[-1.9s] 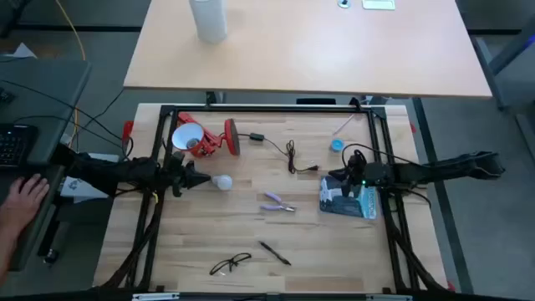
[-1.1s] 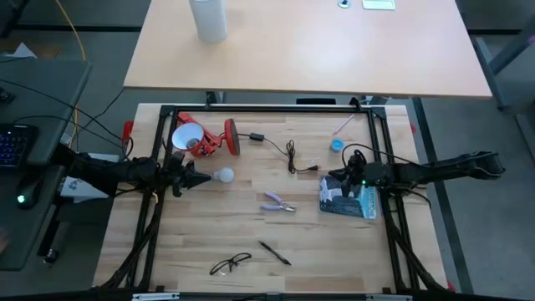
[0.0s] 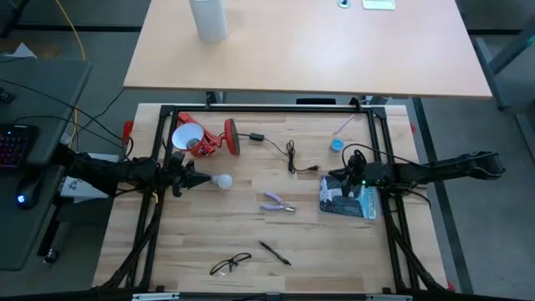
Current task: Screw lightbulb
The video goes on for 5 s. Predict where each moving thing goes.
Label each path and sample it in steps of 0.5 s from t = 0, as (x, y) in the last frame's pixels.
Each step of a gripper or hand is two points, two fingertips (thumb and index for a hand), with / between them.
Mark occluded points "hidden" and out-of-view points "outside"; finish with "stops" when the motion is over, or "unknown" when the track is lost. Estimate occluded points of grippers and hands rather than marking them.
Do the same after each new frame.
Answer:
human hand: outside outside outside outside outside (29, 191)/(15, 174) (31, 186)/(21, 172) (33, 186)/(29, 176) outside outside outside

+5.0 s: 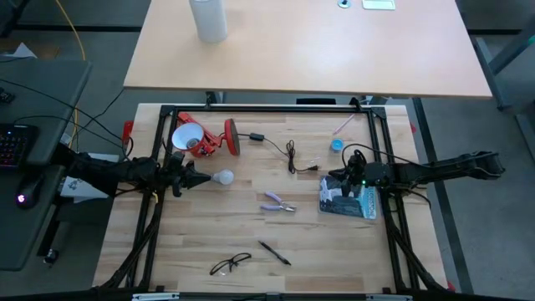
white lightbulb: (223, 177) (223, 177) (223, 176) (223, 176) (223, 179) (223, 178) (225, 178) (226, 178) (231, 176) (211, 125) (190, 106)
robot's left gripper: (211, 178)/(211, 178) (211, 178)/(211, 178) (211, 178)/(211, 178) (207, 158)/(207, 158) (200, 178)/(201, 187) (219, 176)/(221, 187) (217, 169)/(217, 181) (222, 175)/(220, 186) (227, 174)/(227, 181) (210, 124)/(216, 128) (196, 107)/(201, 109)
robot's right gripper: (329, 173)/(329, 173) (343, 129)/(343, 129) (320, 114)/(320, 114) (302, 107)/(302, 107) (287, 115)/(291, 107) (290, 115)/(295, 104) (292, 121)/(296, 109) (293, 122)/(297, 110) (293, 122)/(297, 110) (290, 118)/(294, 107) (250, 115)/(254, 110)

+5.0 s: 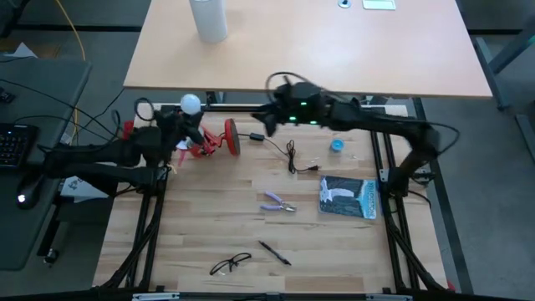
white lightbulb: (190, 106) (177, 92) (176, 92) (177, 92) (177, 92) (175, 91) (175, 91) (175, 91) (174, 91) stops
red desk lamp: (206, 137) (206, 137) (206, 137) (205, 137) (204, 137) (211, 139) (217, 133) (224, 127) (229, 125) (232, 126) (235, 128)
robot's left gripper: (196, 107)/(201, 109) (186, 92)/(191, 95) (185, 92)/(190, 95) (186, 93)/(191, 96) (186, 93)/(191, 96) (185, 92)/(190, 95) (186, 93)/(191, 96) (185, 93)/(190, 95) (182, 90)/(187, 93) stops
robot's right gripper: (250, 115)/(254, 110) (223, 124)/(230, 120) (226, 128)/(233, 125) (225, 130)/(233, 128) (224, 133)/(231, 133) (241, 144)/(246, 142) (272, 141)/(276, 138) (286, 136)/(289, 131) (236, 99)/(237, 99) (219, 116)/(219, 116) (227, 138)/(227, 138)

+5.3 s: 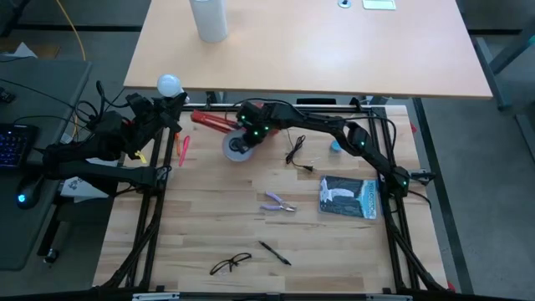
white lightbulb: (170, 88) (170, 88) (168, 87) (177, 97) (193, 115) (231, 151) (257, 176) (262, 182) stops
red desk lamp: (237, 130) (251, 137) (255, 157) (254, 166) (252, 170) stops
robot's left gripper: (182, 89)/(186, 92) (182, 90)/(186, 92) (181, 88)/(185, 90) (183, 90)/(187, 92) (206, 127)/(205, 133) (242, 167)/(241, 174) (265, 179)/(267, 186) (265, 182)/(268, 190) stops
robot's right gripper: (247, 144)/(247, 144) (271, 156)/(271, 156) (273, 187)/(273, 187) (268, 185)/(268, 185) (280, 152)/(280, 152) (302, 145)/(302, 145) (321, 157)/(321, 157) (324, 173)/(324, 173) (301, 179)/(301, 179) (283, 170)/(283, 170) (278, 178)/(278, 178)

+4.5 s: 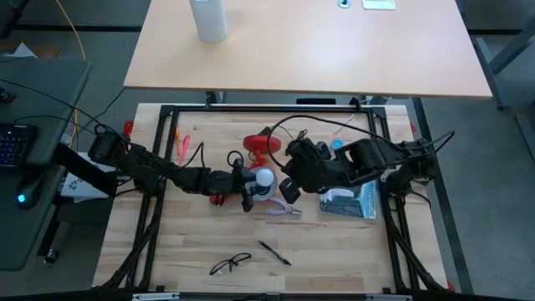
white lightbulb: (264, 179) (264, 180) (264, 181) (262, 176) (263, 181) (262, 179) (262, 180) (261, 180) (260, 181) (258, 183) (255, 185)
robot's left gripper: (265, 180)/(267, 188) (263, 180)/(266, 191) (259, 177)/(263, 188) (260, 172)/(264, 183) (259, 181)/(263, 192) (257, 179)/(262, 189) (258, 179)/(262, 190) (258, 180)/(262, 190) (257, 179)/(261, 190) (258, 180)/(262, 191) (255, 183)/(258, 195)
robot's right gripper: (283, 170)/(283, 170) (278, 178)/(278, 178) (277, 178)/(277, 178) (277, 178)/(277, 178) (277, 178)/(277, 178) (276, 184)/(276, 184) (275, 166)/(275, 166) (270, 173)/(270, 173) (263, 176)/(263, 176) (260, 181)/(260, 181) (256, 185)/(256, 185)

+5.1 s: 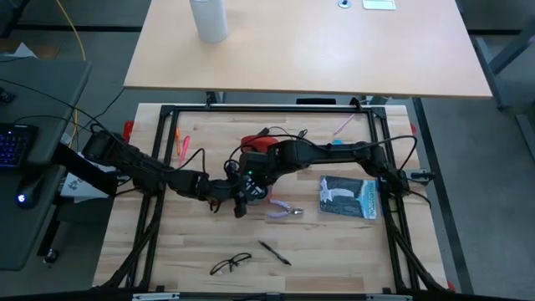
white lightbulb: (255, 186) (254, 187) (253, 188) (252, 188) (252, 189) (250, 191) (249, 191) stops
robot's left gripper: (255, 184)/(258, 196) (251, 185)/(253, 197) (254, 187)/(257, 198) (253, 193)/(254, 204) (251, 191)/(253, 202) (250, 194)/(252, 206) stops
robot's right gripper: (255, 185)/(255, 185) (255, 186)/(255, 186) (256, 187)/(256, 187) (255, 188)/(255, 188) (256, 188)/(256, 188) (255, 191)/(255, 191) (255, 193)/(255, 193) (255, 193)/(255, 193) (254, 193)/(254, 193) (251, 199)/(251, 199) (251, 197)/(251, 197)

